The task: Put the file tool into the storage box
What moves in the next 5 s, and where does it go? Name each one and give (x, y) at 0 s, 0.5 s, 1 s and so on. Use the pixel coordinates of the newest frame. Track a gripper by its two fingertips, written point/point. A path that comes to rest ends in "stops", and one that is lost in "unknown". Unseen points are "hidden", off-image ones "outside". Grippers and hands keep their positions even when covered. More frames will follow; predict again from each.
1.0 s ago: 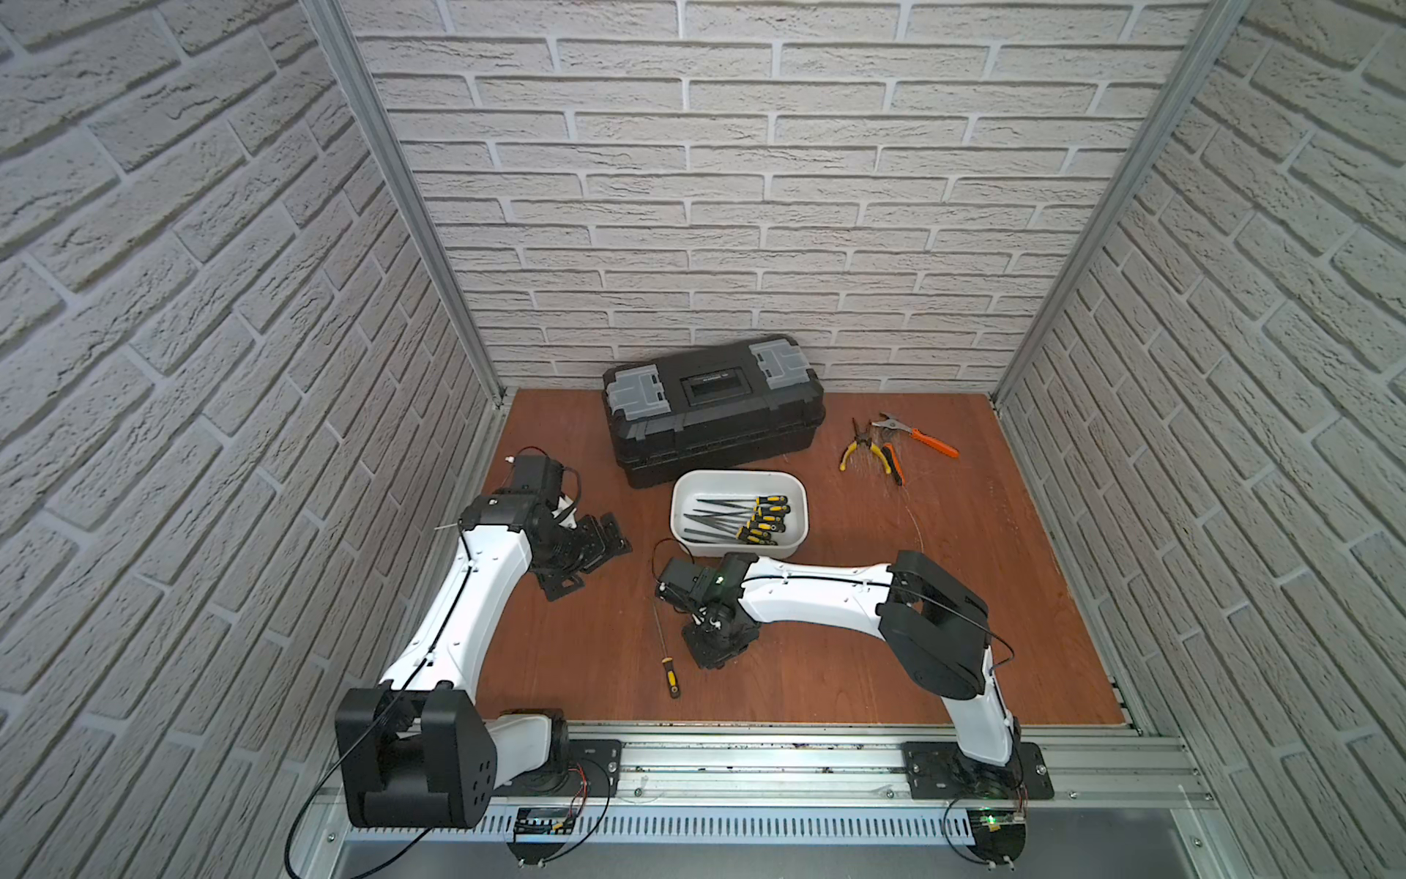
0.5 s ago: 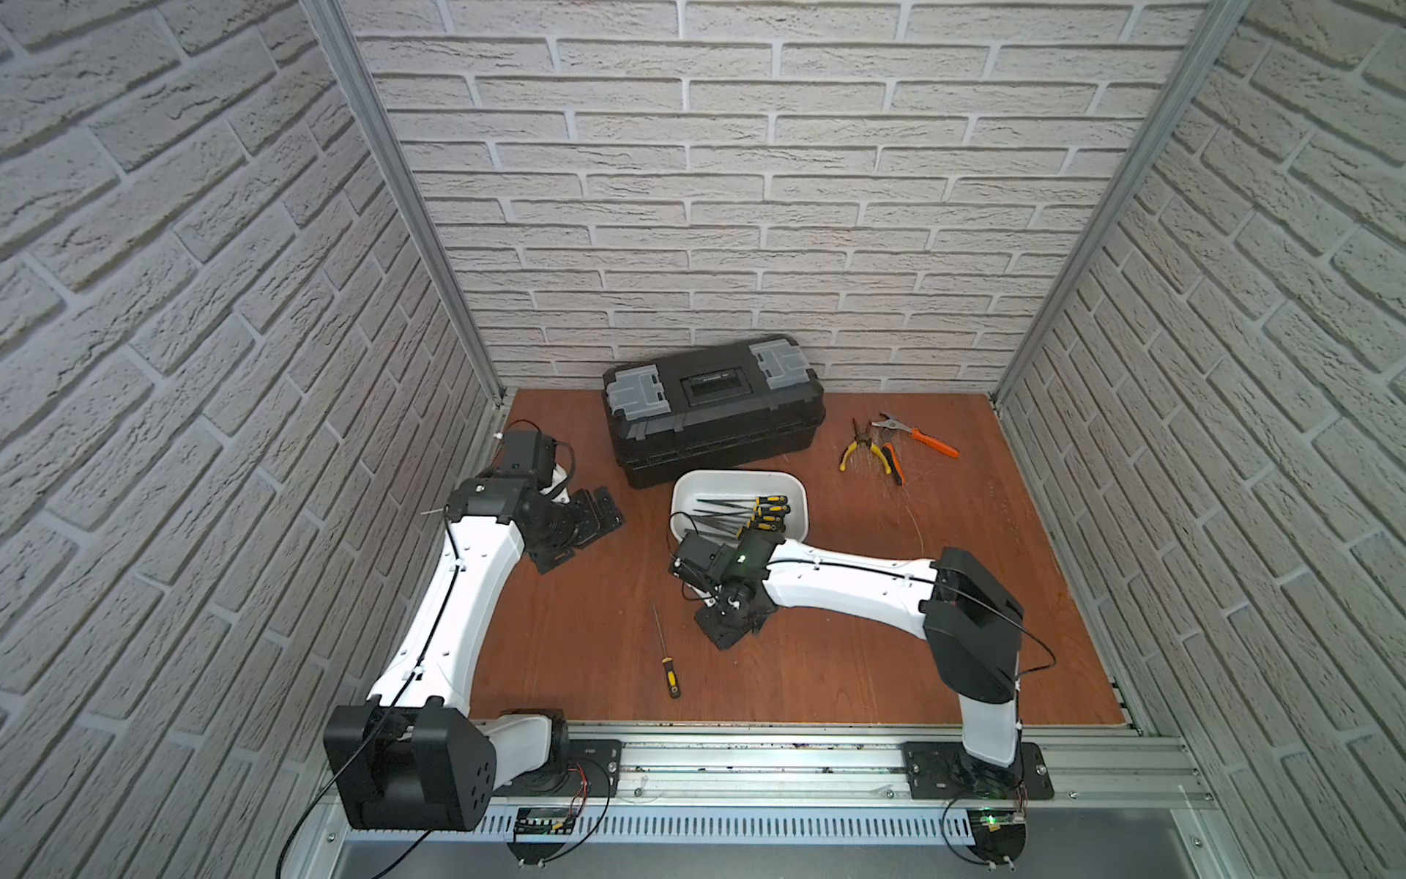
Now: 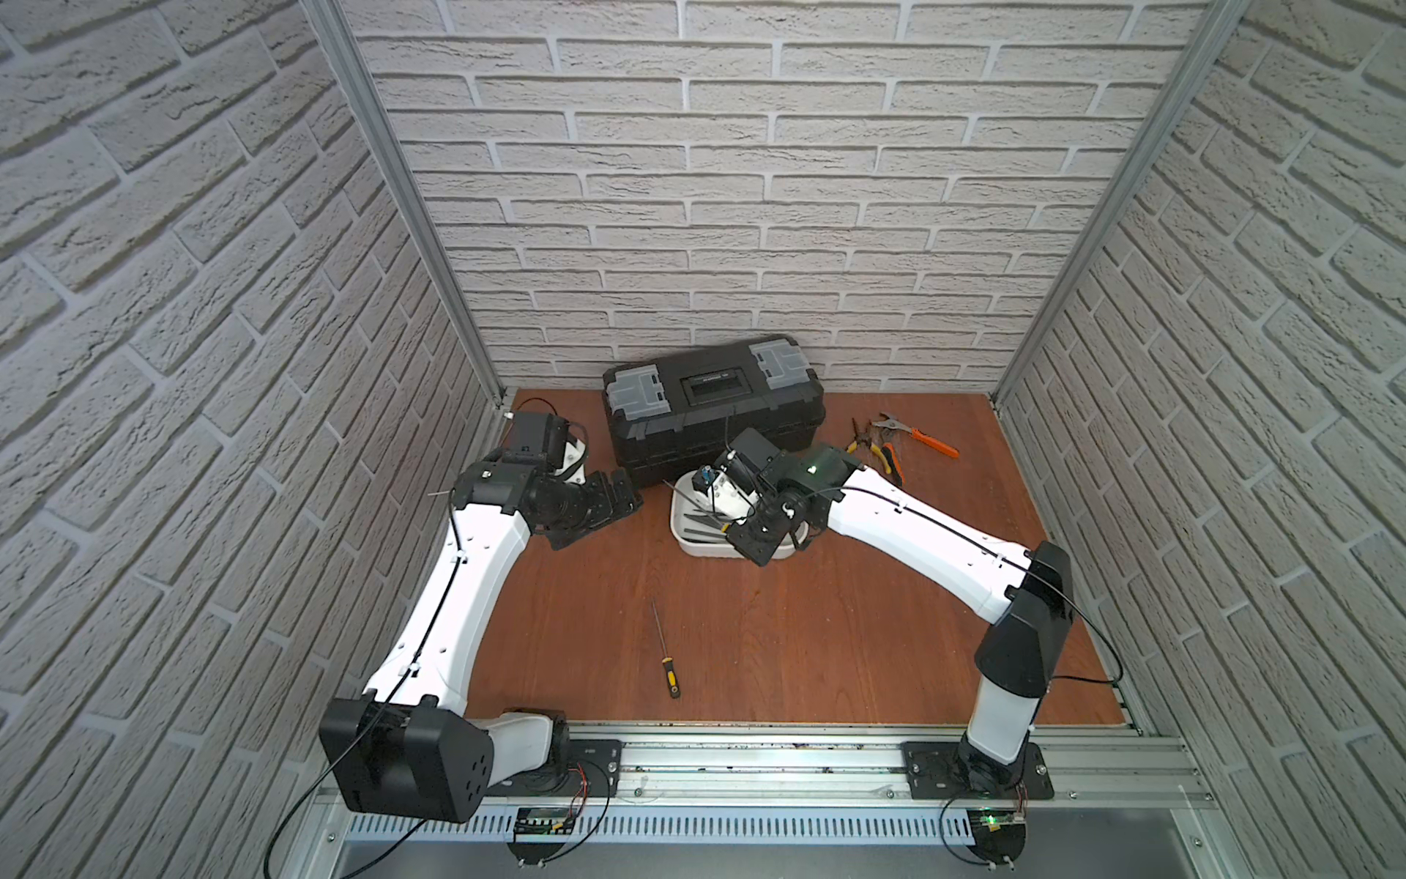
robot's left gripper: (592, 528)/(640, 501) (633, 512)/(683, 493) (655, 511)/(708, 494) (657, 510)/(710, 493) (650, 513)/(702, 495) (595, 539)/(644, 510) (600, 611)/(647, 581) (586, 619)/(629, 583) (571, 608)/(610, 567) stops
robot's right gripper: (741, 545)/(746, 538) (760, 516)/(763, 509) (761, 535)/(763, 528) (765, 546)/(769, 534) (768, 521)/(777, 508) (768, 509)/(783, 501) (730, 620)/(750, 614) (677, 656)/(701, 648) (671, 669)/(693, 659) (663, 679)/(685, 668) (673, 675)/(681, 671)

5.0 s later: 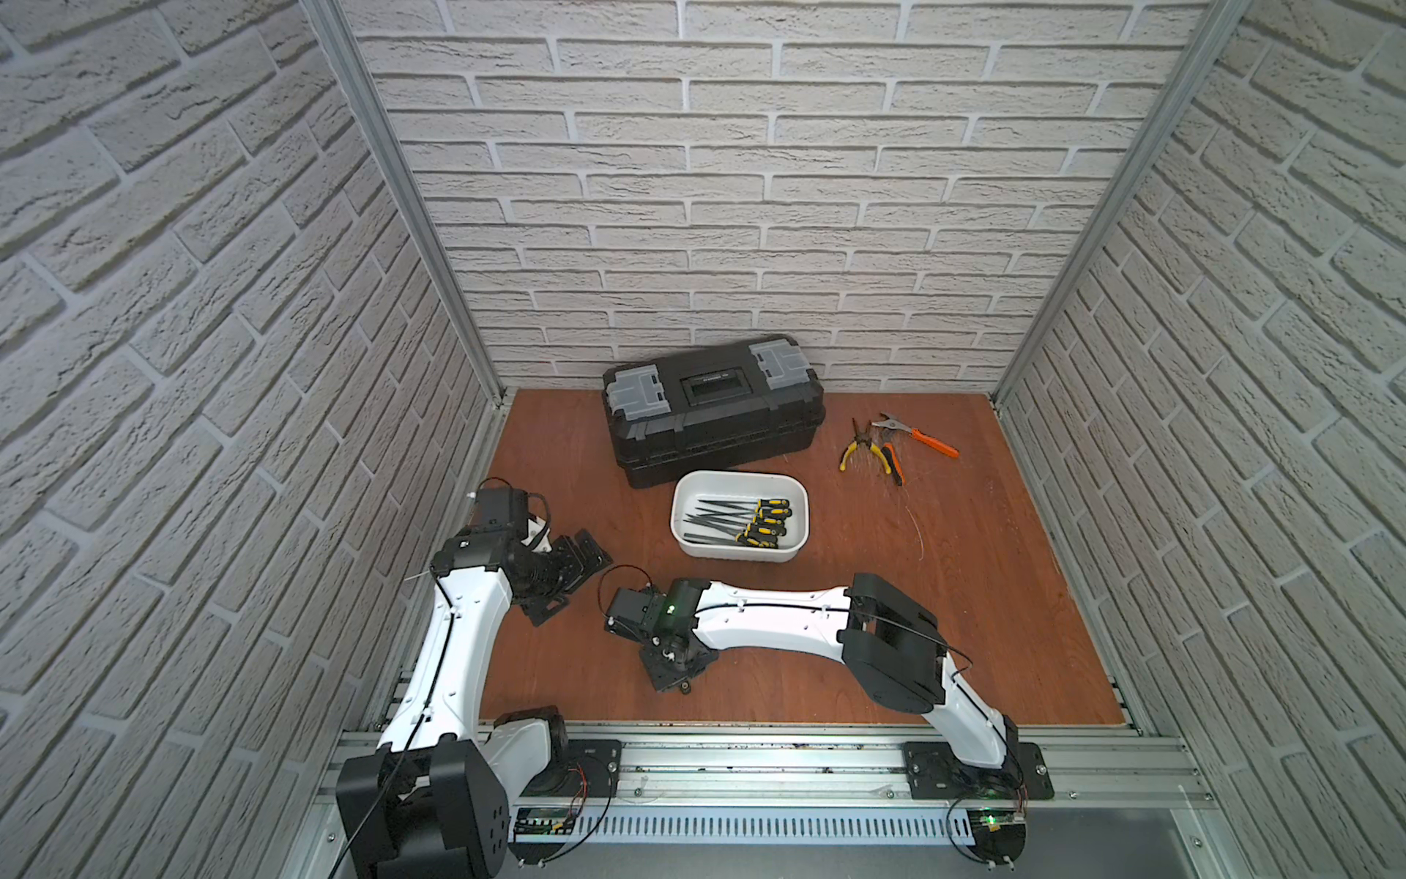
file with yellow-black handle: (672, 655) (703, 635) (730, 547) (734, 524) stops
robot's left gripper: (569, 600)/(610, 560) (566, 561)/(609, 524) (596, 505)/(643, 476) (641, 503)/(692, 480) (667, 510)/(719, 492) (665, 520)/(719, 508) (633, 508)/(687, 494) (549, 505)/(606, 504) (517, 526)/(571, 518) (521, 518)/(573, 512) (525, 516)/(577, 511)
robot's right gripper: (674, 675)/(681, 671) (712, 647)/(719, 642) (746, 562)/(751, 558) (768, 525)/(771, 520) (758, 531)/(761, 526) (759, 541)/(764, 527) (769, 500)/(786, 480) (829, 460)/(881, 449) (894, 513)/(951, 514) stops

